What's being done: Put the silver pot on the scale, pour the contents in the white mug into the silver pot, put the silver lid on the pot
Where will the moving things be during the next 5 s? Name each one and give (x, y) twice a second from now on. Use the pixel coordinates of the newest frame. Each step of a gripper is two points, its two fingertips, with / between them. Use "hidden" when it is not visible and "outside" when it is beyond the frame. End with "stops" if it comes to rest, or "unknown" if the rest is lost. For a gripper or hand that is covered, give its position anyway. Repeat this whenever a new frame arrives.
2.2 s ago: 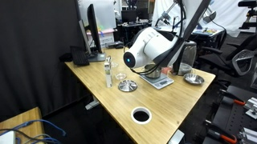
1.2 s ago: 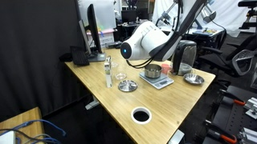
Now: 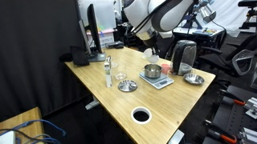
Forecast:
white mug: (151, 56) (144, 62) (147, 76) (151, 88) (154, 94) (154, 96) stops
gripper: (157, 53)/(158, 54) (152, 60)/(152, 61) (155, 75)/(155, 76) (160, 86)/(160, 87) (163, 94)/(164, 95) (161, 88)/(165, 94) (158, 66)/(165, 75) (146, 57)/(154, 67) (135, 64)/(142, 74) (133, 65)/(139, 74) (129, 70)/(135, 79)

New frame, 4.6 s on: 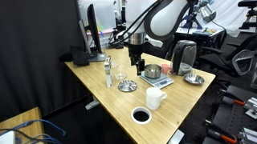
silver lid: (128, 86) (128, 86) (128, 86) (128, 86) (127, 85) (127, 85) (127, 85) (126, 84) (128, 80) (132, 71) (139, 64)
gripper: (133, 65)/(139, 74) (128, 71)/(135, 80) (123, 73)/(130, 81) (123, 77)/(130, 85) (122, 77)/(130, 84) (123, 79)/(130, 86) (123, 81)/(128, 85) (125, 83)/(126, 84) (126, 81)/(126, 81) (131, 70)/(131, 71) (138, 63)/(138, 63)

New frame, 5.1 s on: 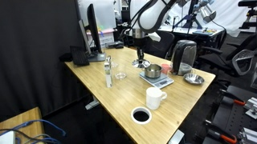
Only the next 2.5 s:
silver lid: (141, 63) (150, 64) (152, 66) stops
gripper: (140, 63)/(140, 63) (149, 63)/(149, 64) (152, 64)/(152, 65) (152, 64)/(152, 66) (151, 57)/(149, 64) (144, 45)/(143, 55)

